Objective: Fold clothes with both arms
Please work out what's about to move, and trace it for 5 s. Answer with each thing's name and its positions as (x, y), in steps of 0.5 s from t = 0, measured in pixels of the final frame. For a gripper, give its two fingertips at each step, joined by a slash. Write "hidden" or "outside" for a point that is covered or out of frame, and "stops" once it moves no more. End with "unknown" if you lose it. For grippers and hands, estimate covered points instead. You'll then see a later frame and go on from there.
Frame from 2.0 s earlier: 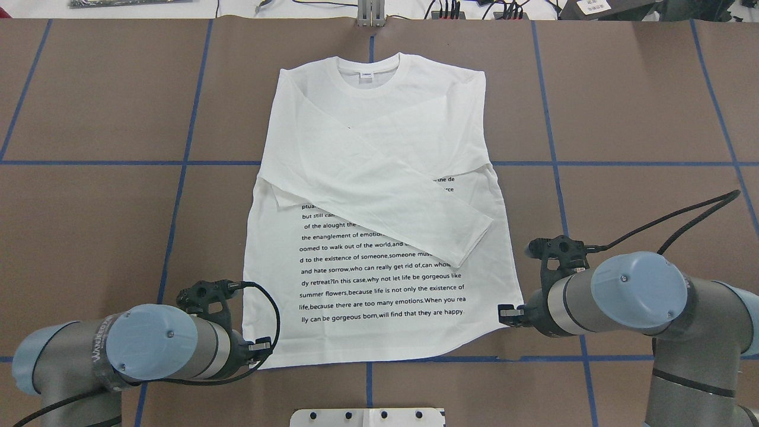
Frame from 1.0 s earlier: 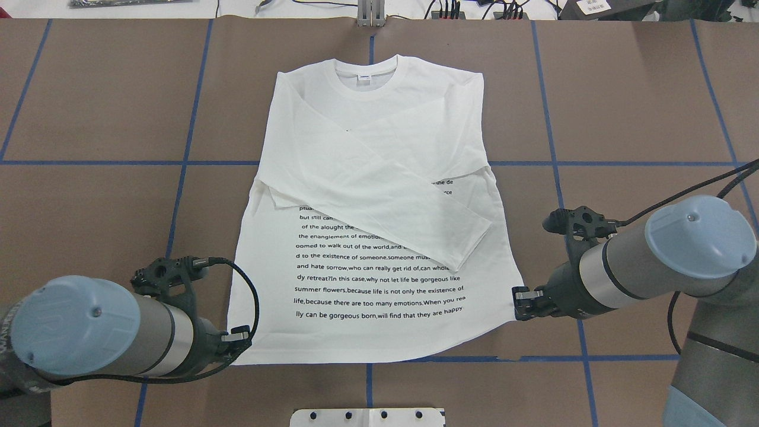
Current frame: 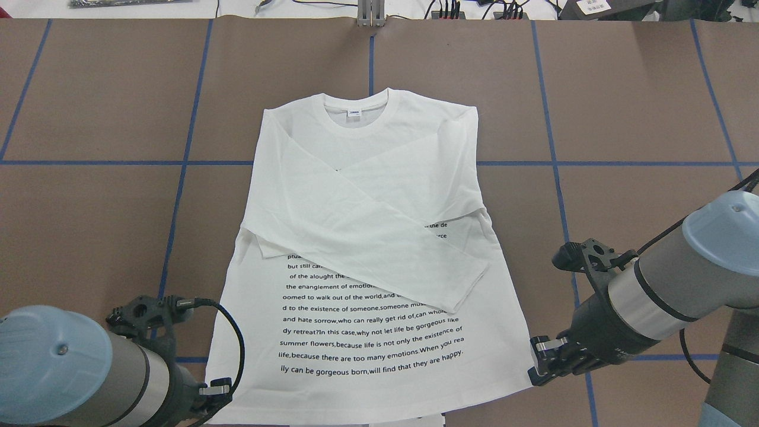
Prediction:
white printed long-sleeve shirt: (369, 267) (369, 269) (367, 258) (367, 229) (365, 211) (360, 200) (361, 191) (361, 186) stops
robot's left gripper: (203, 419)/(205, 419) outside (200, 358)/(202, 358) (189, 281)/(191, 280) (197, 207)/(198, 207) (210, 147)/(212, 146) (229, 124)/(230, 124) (232, 115)/(233, 114) stops
robot's right gripper: (532, 387)/(534, 387) (532, 392)/(533, 392) (521, 325)/(522, 325) (512, 256)/(513, 256) (494, 181)/(496, 182) (486, 130)/(488, 131) (476, 106)/(478, 107) (478, 104)/(479, 104) (487, 108)/(488, 108) (481, 110)/(483, 110) (470, 114)/(472, 115)

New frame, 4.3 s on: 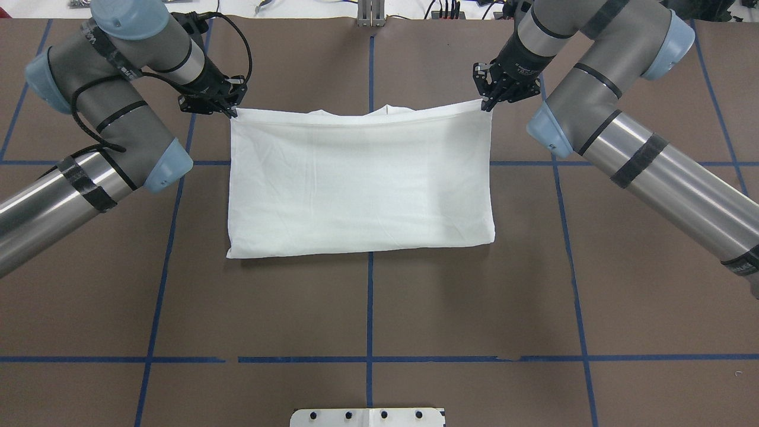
white printed long-sleeve shirt: (361, 181) (361, 183) (362, 185) (362, 186) (362, 186) (362, 186) (362, 186) (362, 186) (362, 187) (391, 200) (441, 235)
robot's left gripper: (232, 115)/(233, 114) (235, 115)/(236, 114) (234, 114)/(241, 112) (209, 111)/(245, 100) (201, 110)/(242, 97) (194, 106)/(237, 91) (196, 107)/(238, 93) (194, 107)/(237, 92) (194, 106)/(237, 92) (195, 107)/(238, 91) (204, 118)/(248, 103)
robot's right gripper: (484, 108)/(485, 108) (473, 114)/(474, 114) (471, 115)/(473, 115) (462, 116)/(486, 120) (459, 153)/(500, 160) (465, 210)/(507, 217) (462, 229)/(504, 235) (462, 236)/(500, 241) (479, 242)/(482, 242) (514, 255)/(516, 255) (566, 305)/(568, 305)

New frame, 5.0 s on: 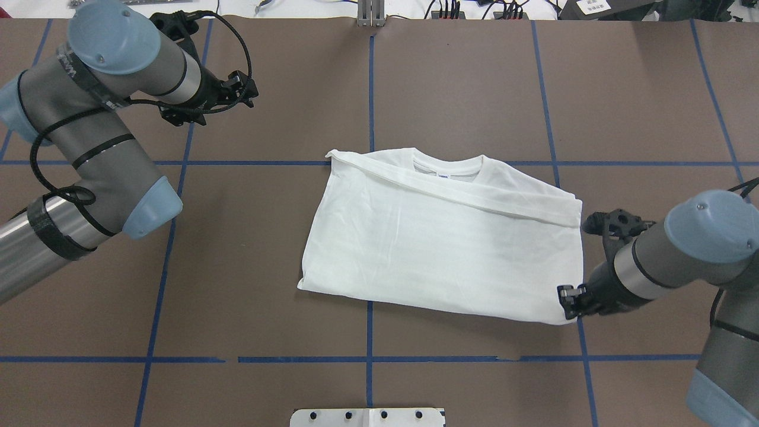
white printed long-sleeve shirt: (444, 237) (454, 271) (464, 305) (468, 320) (468, 320) (469, 320) (469, 320) (469, 320) (463, 313) (444, 293) (411, 258)
robot's left gripper: (205, 119)/(248, 104) (213, 130)/(257, 115) (217, 133)/(260, 119) (255, 182)/(299, 169) (301, 273)/(344, 256) (308, 302)/(351, 285) (310, 301)/(348, 287) (316, 298)/(346, 286) (331, 283)/(332, 283) (316, 237)/(317, 237) (284, 181)/(285, 181)
robot's right gripper: (566, 310)/(568, 311) (553, 420)/(555, 420) outside (480, 374)/(529, 376) (489, 265)/(537, 276) (484, 250)/(531, 262) stops

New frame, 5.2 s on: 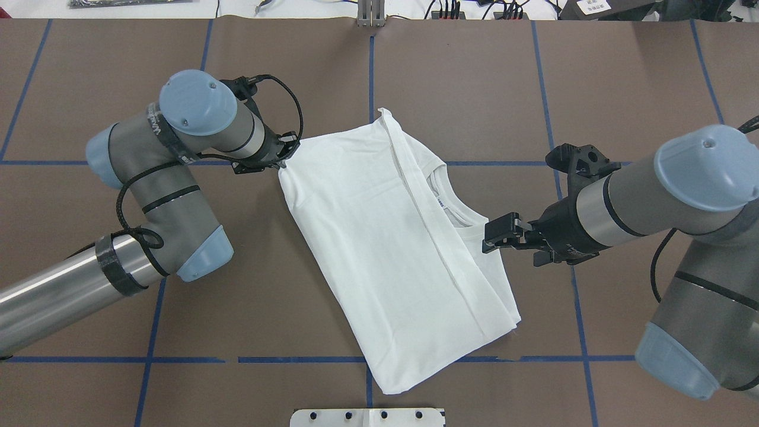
white printed long-sleeve shirt: (398, 246) (382, 220) (373, 194) (369, 182) stops
robot's left gripper: (281, 162)/(282, 162) (297, 113)/(298, 112) (301, 78)/(302, 77) (303, 69)/(309, 67) (277, 60)/(309, 48) (234, 87)/(271, 75) (202, 113)/(244, 102) (194, 126)/(237, 115) (196, 129)/(238, 118) (199, 132)/(241, 121) (208, 140)/(250, 130)
robot's right gripper: (485, 248)/(531, 260) (485, 247)/(532, 259) (486, 244)/(533, 256) (487, 241)/(533, 252) (481, 240)/(528, 250) (454, 237)/(500, 239) (415, 239)/(461, 232) (396, 253)/(439, 240) (394, 259)/(435, 245) (398, 260)/(439, 246) (419, 252)/(460, 239)

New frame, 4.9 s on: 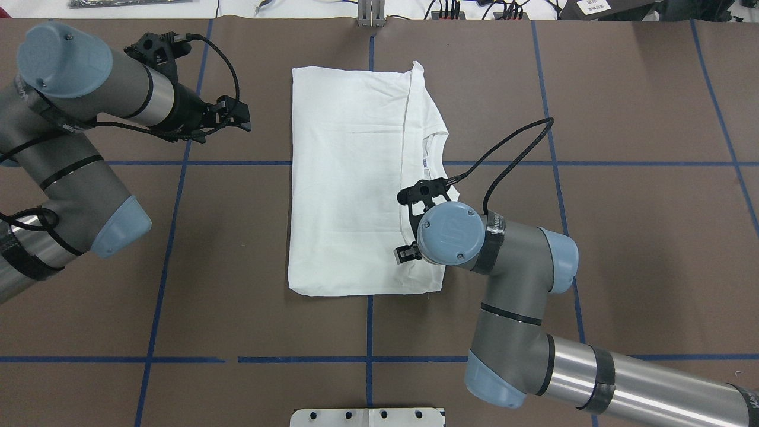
robot's left gripper: (206, 137)/(248, 127) (215, 149)/(257, 138) (219, 152)/(260, 141) (219, 152)/(261, 141) (219, 151)/(261, 141) (220, 151)/(261, 141) (224, 149)/(266, 139) (227, 149)/(269, 138) (241, 170)/(282, 158) (280, 245)/(319, 225) (286, 286)/(326, 266)
robot's right gripper: (413, 254)/(454, 241) (441, 253)/(482, 239) (463, 251)/(506, 235) (425, 228)/(467, 211) (403, 221)/(442, 204) (411, 225)/(450, 209) (435, 221)/(474, 205) (468, 214)/(509, 196) (456, 210)/(498, 194) (442, 219)/(488, 210) (439, 223)/(486, 216)

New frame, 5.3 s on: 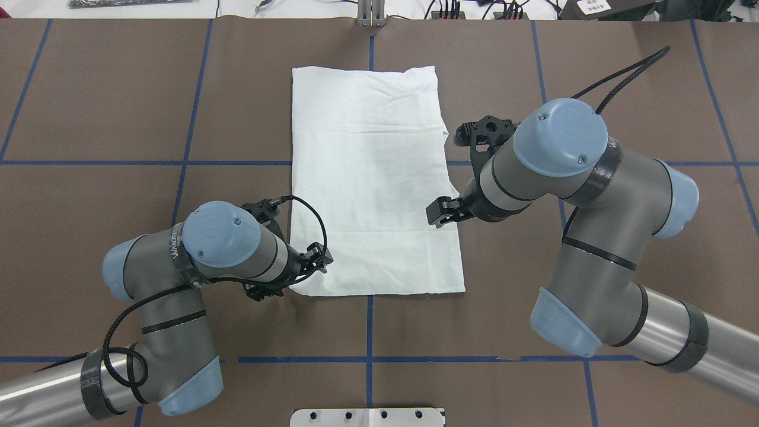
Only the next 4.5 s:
robot's left gripper: (283, 289)/(322, 269) (283, 289)/(318, 271) (297, 284)/(312, 277) (305, 276)/(307, 275) stops
robot's right gripper: (439, 223)/(486, 217) (439, 223)/(486, 217) (440, 222)/(487, 216) (438, 226)/(485, 221) (420, 256)/(468, 264) (413, 272)/(455, 296) (409, 269)/(447, 294) (406, 271)/(443, 296) (409, 272)/(446, 297) (411, 279)/(438, 296)

